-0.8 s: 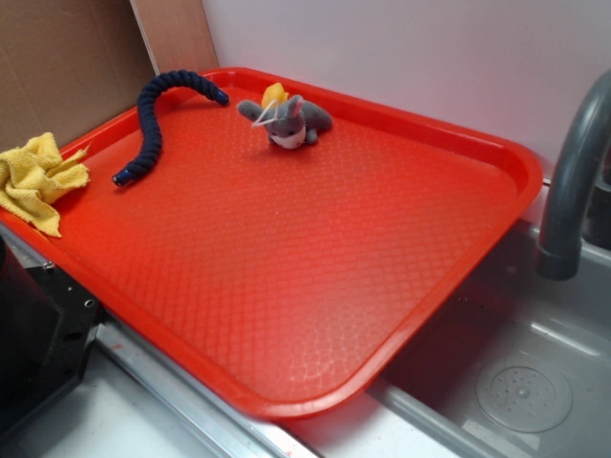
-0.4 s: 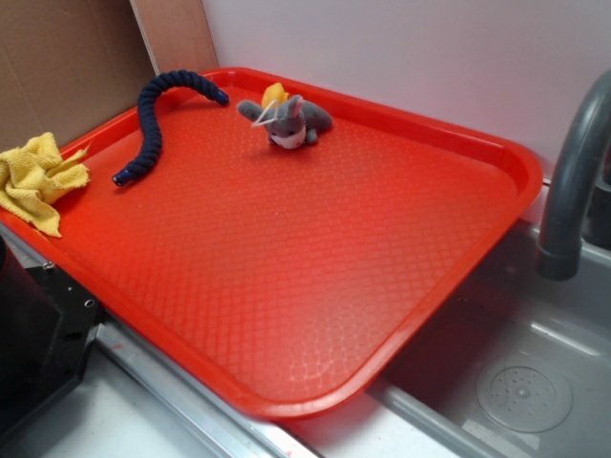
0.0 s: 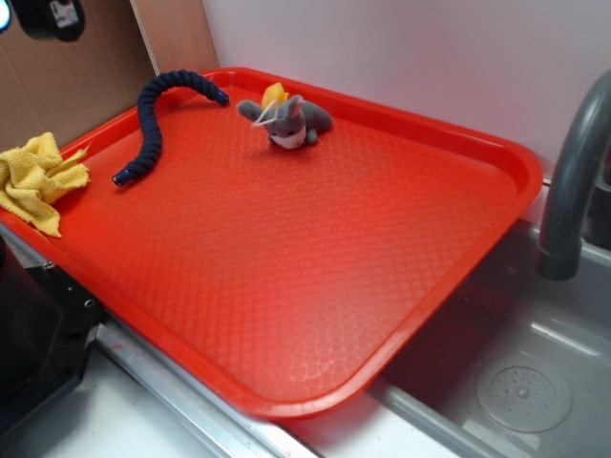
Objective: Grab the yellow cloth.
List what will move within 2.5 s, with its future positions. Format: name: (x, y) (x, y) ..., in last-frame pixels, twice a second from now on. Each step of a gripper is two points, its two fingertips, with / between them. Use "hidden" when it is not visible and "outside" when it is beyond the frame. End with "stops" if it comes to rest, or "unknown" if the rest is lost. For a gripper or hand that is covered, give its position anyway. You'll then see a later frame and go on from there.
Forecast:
yellow cloth: (38, 180) (38, 180) (38, 180) (41, 181) (63, 156) (85, 130)
robot's right gripper: (2, 27)/(63, 31) outside/(49, 92) outside/(54, 126) (4, 185)/(73, 181) (31, 191)/(68, 190) (85, 132)/(105, 136)

